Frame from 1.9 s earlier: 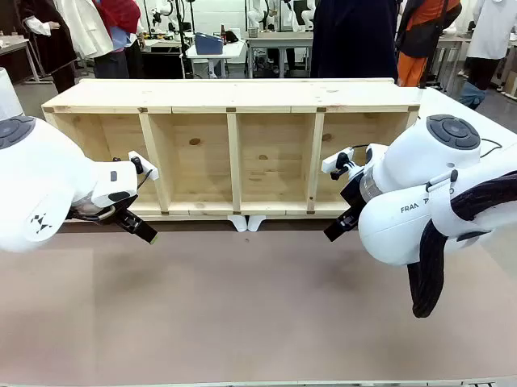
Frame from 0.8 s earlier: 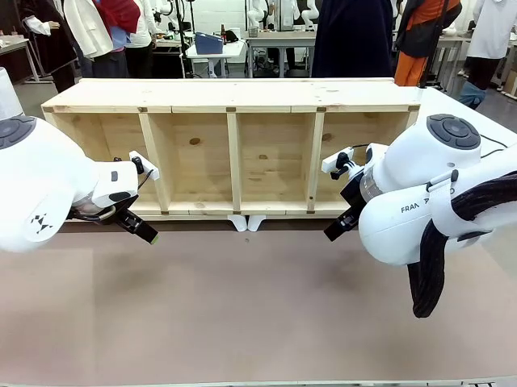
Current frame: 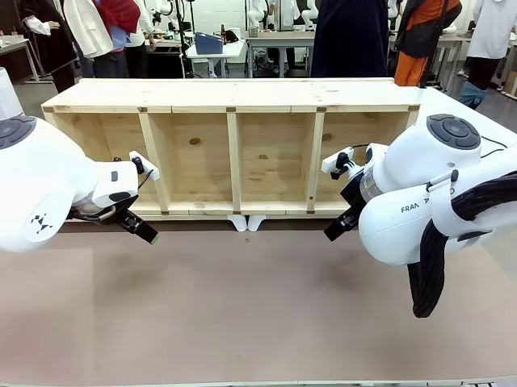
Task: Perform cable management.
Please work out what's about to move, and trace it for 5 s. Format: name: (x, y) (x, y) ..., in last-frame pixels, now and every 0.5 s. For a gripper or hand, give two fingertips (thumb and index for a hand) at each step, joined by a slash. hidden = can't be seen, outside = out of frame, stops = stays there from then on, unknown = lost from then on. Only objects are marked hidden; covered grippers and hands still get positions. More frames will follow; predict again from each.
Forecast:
robot's left gripper: (157, 241)/(131, 223) (157, 241)/(131, 223) (150, 219)/(122, 202) (116, 176)/(85, 158) (58, 136)/(21, 115) (33, 131)/outside stops
robot's right gripper: (356, 219)/(329, 238) (356, 219)/(329, 238) (361, 203)/(333, 222) (387, 165)/(355, 184) (431, 129)/(393, 148) (446, 124)/(406, 142) stops

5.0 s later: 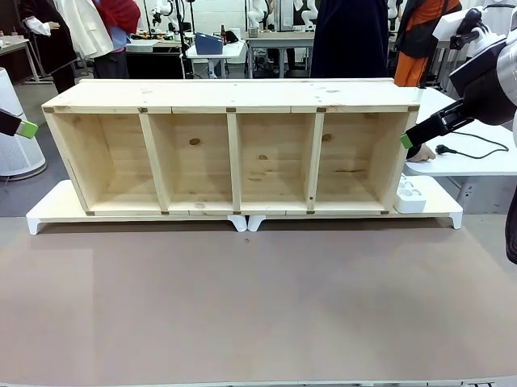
black power cable with plug: (480, 147) (463, 140) hidden hidden hidden hidden hidden hidden (177, 232) (172, 242) (174, 252)
human hand: (427, 159)/(435, 156) (420, 148)/(430, 143) outside outside outside outside outside outside outside outside outside

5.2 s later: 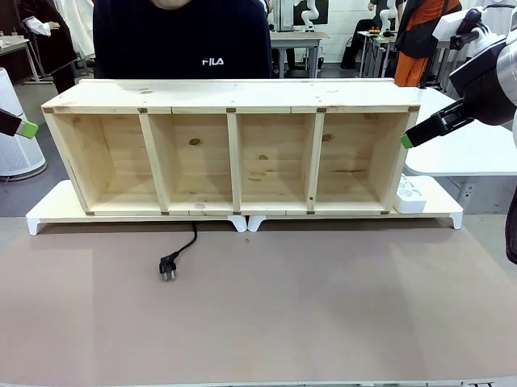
robot's right gripper: (446, 124)/(406, 142) (446, 124)/(406, 142) (446, 124)/(406, 142) (446, 124)/(406, 142) (446, 124)/(406, 142) (446, 124)/(406, 142) (397, 114)/(354, 132) (327, 115)/(284, 131) (256, 152)/(211, 165) (230, 177)/(184, 184) (205, 196)/(161, 203)

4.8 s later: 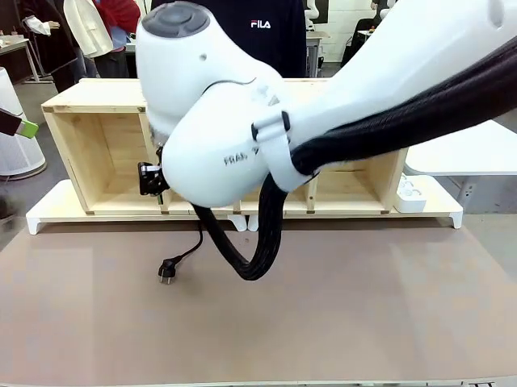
robot's right gripper: (208, 194)/(163, 199) (205, 195)/(160, 201) (205, 194)/(160, 200) (206, 206)/(161, 207) (185, 235)/(143, 231) (193, 251)/(154, 246) (191, 259)/(154, 253) (194, 266)/(159, 262) (189, 267)/(171, 266) (178, 266)/(178, 266) (181, 266)/(175, 265)

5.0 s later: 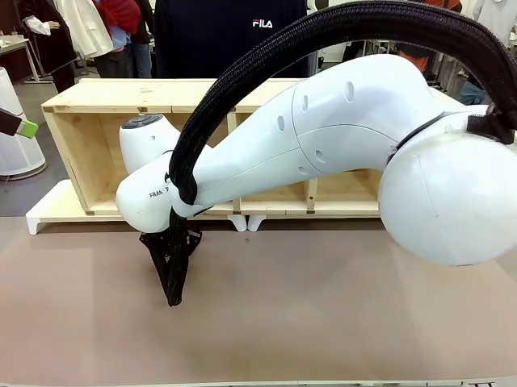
black power cable with plug: (179, 258) hidden hidden hidden hidden hidden hidden hidden hidden (250, 246) (272, 247)
robot's right gripper: (181, 266)/(175, 265) (178, 262)/(172, 261) (177, 262)/(170, 261) (177, 262)/(170, 261) (177, 262)/(170, 261) (176, 263)/(169, 262) (179, 268)/(172, 267) (188, 269)/(180, 268) (215, 272)/(206, 270) (261, 273)/(254, 270) (295, 277)/(288, 272)

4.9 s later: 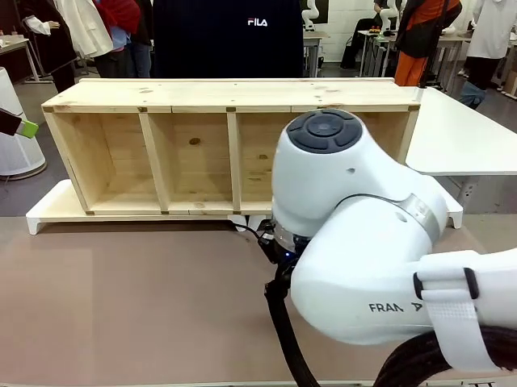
black power cable with plug: (271, 248) (277, 241) (278, 239) (290, 233) (302, 228) (325, 222) (343, 215) (351, 200) (355, 182) (350, 183) (347, 185)
robot's right gripper: (293, 281)/(286, 276) (304, 266)/(297, 260) (303, 267)/(296, 261) (303, 267)/(297, 261) (343, 245)/(336, 239) (412, 217)/(405, 210) (463, 205)/(457, 198) (479, 182)/(472, 177) (486, 149)/(478, 145) (470, 142)/(463, 138) (460, 146)/(453, 142)

